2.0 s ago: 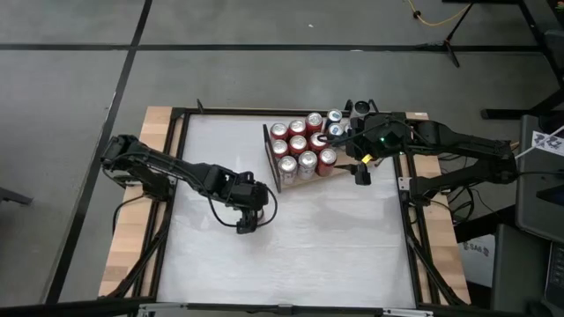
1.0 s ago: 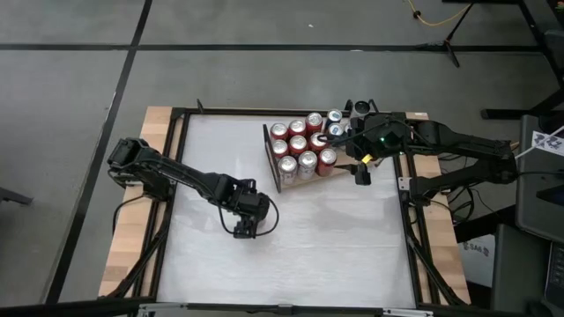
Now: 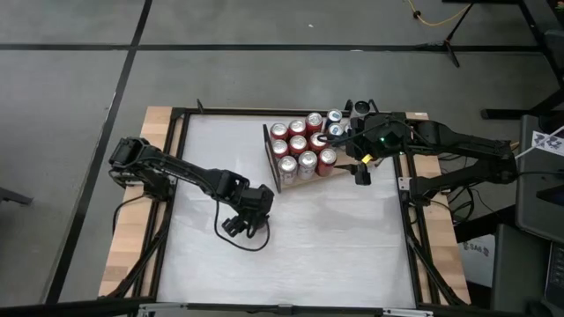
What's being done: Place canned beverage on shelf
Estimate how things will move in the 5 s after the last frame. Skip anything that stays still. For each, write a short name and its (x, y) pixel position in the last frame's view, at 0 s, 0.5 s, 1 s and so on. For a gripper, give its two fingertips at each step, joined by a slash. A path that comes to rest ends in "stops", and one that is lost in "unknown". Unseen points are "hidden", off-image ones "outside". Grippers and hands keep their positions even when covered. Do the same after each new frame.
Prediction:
robot's left gripper: (265, 213)/(252, 226) (267, 211)/(252, 227) (267, 205)/(254, 223) (254, 185)/(241, 207) (215, 154)/(210, 181) (206, 154)/(205, 178) (214, 160)/(214, 182) (223, 168)/(221, 191) stops
robot's right gripper: (334, 166)/(333, 147) (334, 166)/(333, 147) (334, 166)/(333, 147) (328, 164)/(327, 145) (303, 162)/(303, 142) (273, 183)/(271, 163) (261, 202)/(258, 183) (259, 205)/(256, 187) (259, 213)/(255, 188) (257, 223)/(253, 200) (260, 224)/(258, 202)

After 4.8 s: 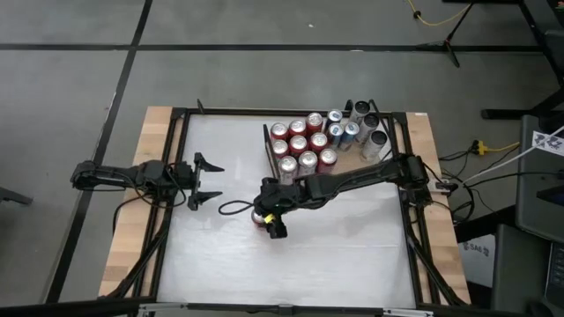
red soda can: (262, 218) (262, 218) (265, 217) (293, 208) (336, 190) (355, 170) (350, 157) stops
robot's right gripper: (259, 225)/(256, 202) (261, 225)/(259, 204) (261, 224)/(259, 207) (290, 214)/(289, 196) (337, 192)/(338, 174) (354, 175)/(357, 158) (348, 162)/(351, 146) (340, 161)/(344, 146) (342, 161)/(346, 147) stops

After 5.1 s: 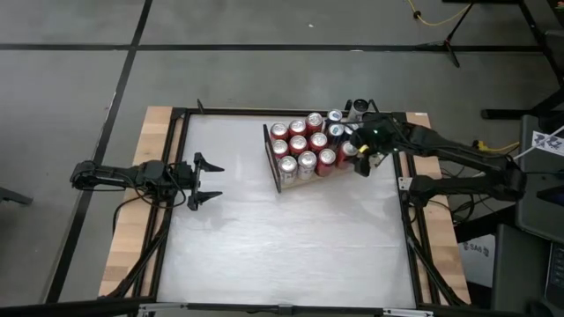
robot's right gripper: (344, 159)/(347, 143) (342, 162)/(345, 147) (342, 162)/(345, 147) (341, 165)/(345, 145) (343, 164)/(347, 144) (351, 156)/(355, 135) (361, 158)/(363, 134) (370, 167)/(371, 141) (379, 169)/(380, 146) (373, 165)/(373, 157) (373, 162)/(373, 162)

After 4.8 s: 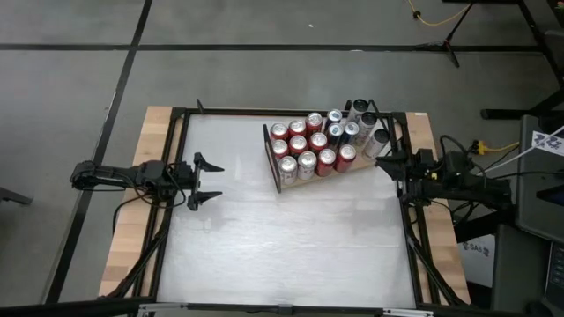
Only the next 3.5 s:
robot's right gripper: (376, 161)/(376, 159) (369, 166)/(369, 166) (363, 172)/(363, 172) (354, 175)/(354, 175) stops

